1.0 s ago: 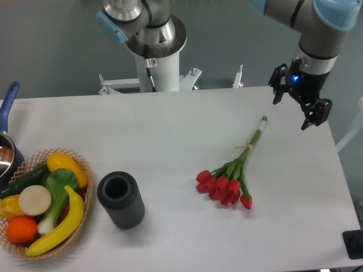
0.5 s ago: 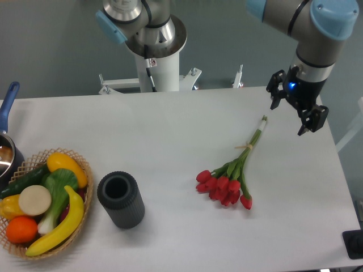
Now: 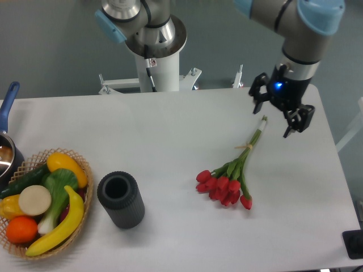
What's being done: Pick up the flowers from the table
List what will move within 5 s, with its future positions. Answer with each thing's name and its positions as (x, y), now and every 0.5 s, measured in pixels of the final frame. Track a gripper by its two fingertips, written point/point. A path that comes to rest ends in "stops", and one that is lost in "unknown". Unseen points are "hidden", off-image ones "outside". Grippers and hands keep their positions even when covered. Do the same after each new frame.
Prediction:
bunch of red tulips: (231, 172) (231, 172) (231, 172) (231, 172) (231, 172) (231, 172) (231, 172) (231, 172) (230, 171) (230, 171) (240, 171)
gripper: (286, 132)/(258, 111) (262, 153)/(234, 133) (258, 152)/(232, 133) (255, 160)/(230, 142) (261, 163)/(236, 147) (256, 166)/(232, 150) (250, 169)/(226, 152) (248, 169)/(224, 153) (244, 170)/(225, 158) (240, 168)/(232, 162) (254, 167)/(244, 161)

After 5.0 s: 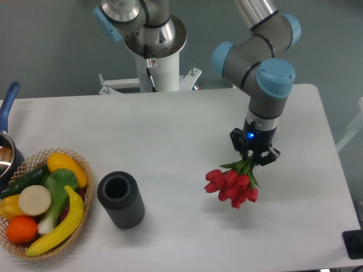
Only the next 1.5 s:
bunch of red tulips: (240, 171) (242, 160) (231, 152) (223, 141)
gripper: (254, 167)/(244, 161) (256, 156)/(246, 149) (245, 153)/(234, 146) (238, 144)/(227, 136)

